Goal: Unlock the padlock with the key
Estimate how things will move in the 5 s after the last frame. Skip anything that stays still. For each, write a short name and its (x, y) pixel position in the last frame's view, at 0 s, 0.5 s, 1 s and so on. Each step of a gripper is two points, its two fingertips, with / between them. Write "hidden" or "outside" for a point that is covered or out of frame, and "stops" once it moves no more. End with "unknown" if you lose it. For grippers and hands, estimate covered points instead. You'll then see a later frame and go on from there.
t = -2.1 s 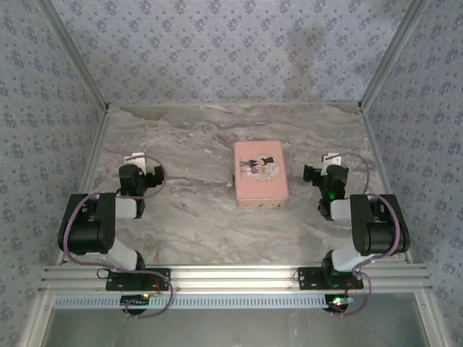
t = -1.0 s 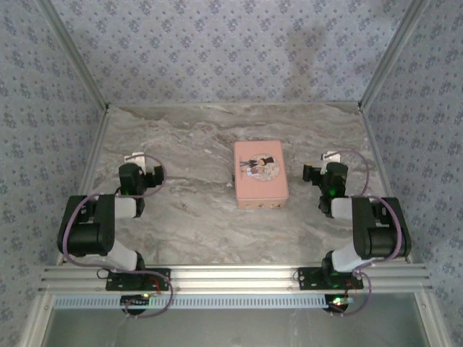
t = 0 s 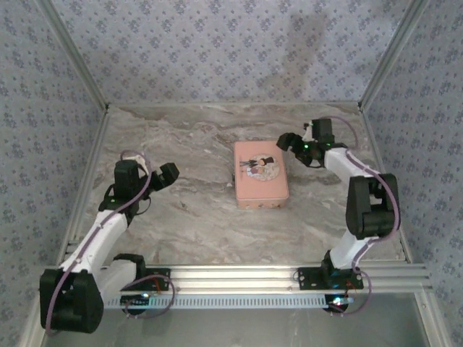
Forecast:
pink tin box: (260, 174) (244, 178) (237, 182) (237, 182) (235, 178) (235, 172) (236, 167) stops
small blue padlock: (234, 178) (218, 189) (213, 197) (214, 197) (223, 198) (231, 195) (235, 190) stops
robot's left gripper: (157, 177)/(175, 167) (163, 179)/(181, 170) (187, 152)/(204, 145) (207, 159)/(223, 155) (204, 174)/(220, 170) (203, 174)/(220, 167) (200, 171)/(219, 164) (176, 183)/(194, 176) (177, 210)/(188, 204) (181, 206)/(189, 202) (185, 205)/(186, 204)
robot's right gripper: (279, 144)/(294, 154) (239, 144)/(255, 149) (255, 157)/(276, 161) (263, 194)/(282, 203) (257, 178)/(274, 188) (254, 149)/(269, 157) (254, 147)/(271, 155) (264, 152)/(283, 157) (256, 180)/(275, 181) (262, 183)/(280, 184) (264, 185)/(283, 187)

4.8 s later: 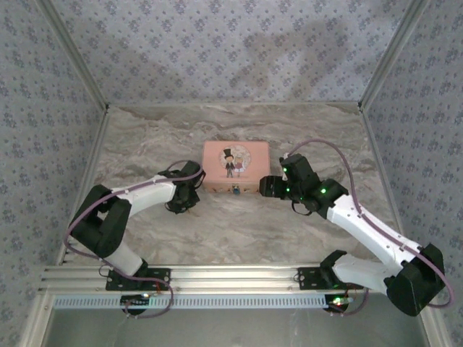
small metal key: (187, 210) (187, 210) hidden (232, 157) (237, 157) (244, 158) (246, 158) (247, 158) (249, 159) (252, 158) (256, 153)
robot's left gripper: (183, 206)/(187, 204) (185, 204)/(185, 204) (195, 177)/(195, 177) (224, 155)/(224, 155) (241, 157)/(241, 157) (243, 158)/(243, 158) (244, 158)/(244, 158) (244, 157)/(244, 157) (244, 158)/(244, 158) (238, 159)/(245, 161) (246, 162)/(250, 163)
robot's right gripper: (263, 185)/(282, 187) (267, 186)/(285, 188) (266, 179)/(284, 181) (261, 170)/(270, 170) (256, 160)/(262, 160) (244, 169)/(249, 168) (242, 166)/(248, 164) (244, 163)/(245, 163) (245, 163)/(246, 163) (254, 161)/(255, 161) (256, 156)/(256, 156)

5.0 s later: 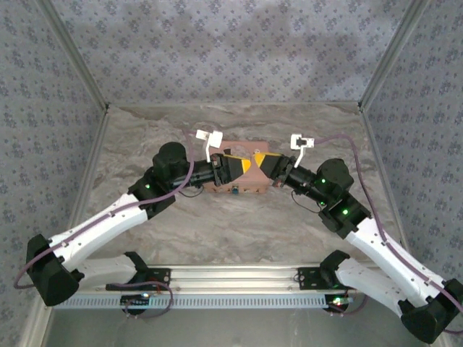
small metal key: (256, 153) (256, 153) (256, 154) (256, 154) (255, 158) (251, 170) hidden (249, 195) (251, 191) stops
robot's left gripper: (246, 162)/(250, 163) (250, 159)/(252, 160) (252, 160)/(253, 161) (251, 158)/(252, 159) (251, 162)/(251, 162) (245, 180)/(245, 180) (235, 205)/(235, 205) (241, 197)/(241, 197) (247, 190)/(247, 190) stops
robot's right gripper: (256, 156)/(256, 156) (256, 156)/(256, 155) (256, 156)/(256, 156) (257, 157)/(257, 157) (259, 160)/(262, 159) (281, 170)/(287, 173) (266, 186)/(270, 187) (249, 192)/(253, 191) (252, 191)/(255, 187) (253, 190)/(253, 189) (251, 194)/(251, 193)

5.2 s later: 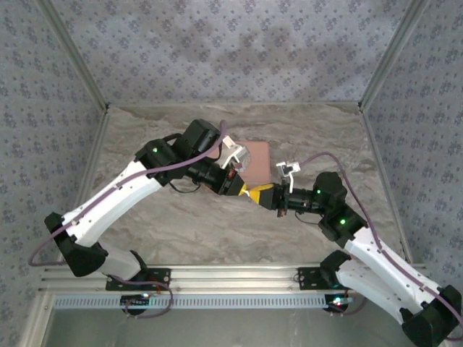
small metal key: (246, 192) (248, 190) (250, 188) (251, 187) (252, 185) stops
robot's left gripper: (244, 189)/(244, 189) (247, 188)/(247, 188) (247, 187)/(247, 187) (248, 187)/(248, 187) (249, 184)/(249, 184) (247, 183)/(247, 183) (248, 184)/(248, 184) (247, 183)/(247, 183) stops
robot's right gripper: (250, 194)/(250, 194) (255, 189)/(255, 188) (253, 189)/(254, 187) stops

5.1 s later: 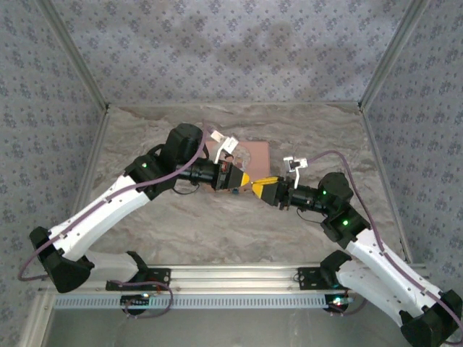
robot's left gripper: (248, 179)/(248, 179) (249, 179)/(249, 179) (247, 179)/(247, 179) (247, 179)/(247, 179) (237, 176)/(248, 179) (213, 201)/(233, 201) (213, 196)/(233, 195) (213, 186)/(233, 185) (214, 187)/(234, 187) (221, 193)/(240, 197) (229, 192)/(246, 198)
robot's right gripper: (253, 187)/(254, 184) (253, 184)/(254, 182) (254, 183)/(254, 183) (255, 182)/(255, 182) (260, 177)/(260, 176) (269, 146)/(270, 146) (262, 129)/(263, 129) (261, 136)/(261, 136) (262, 142)/(263, 142) stops

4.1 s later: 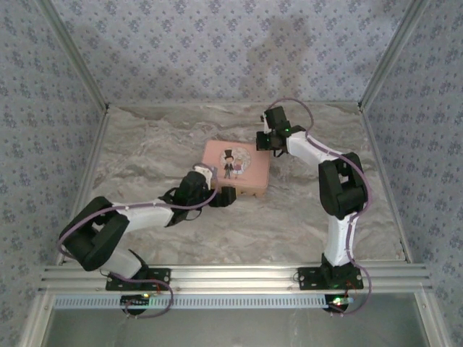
robot's left gripper: (215, 190)/(234, 191) (222, 193)/(241, 198) (234, 193)/(248, 199) (238, 194)/(250, 199) (235, 194)/(246, 197) (233, 194)/(244, 199) (229, 194)/(243, 198) (240, 197)/(249, 201) (240, 196)/(249, 198) (238, 196)/(247, 199) (236, 196)/(244, 198)

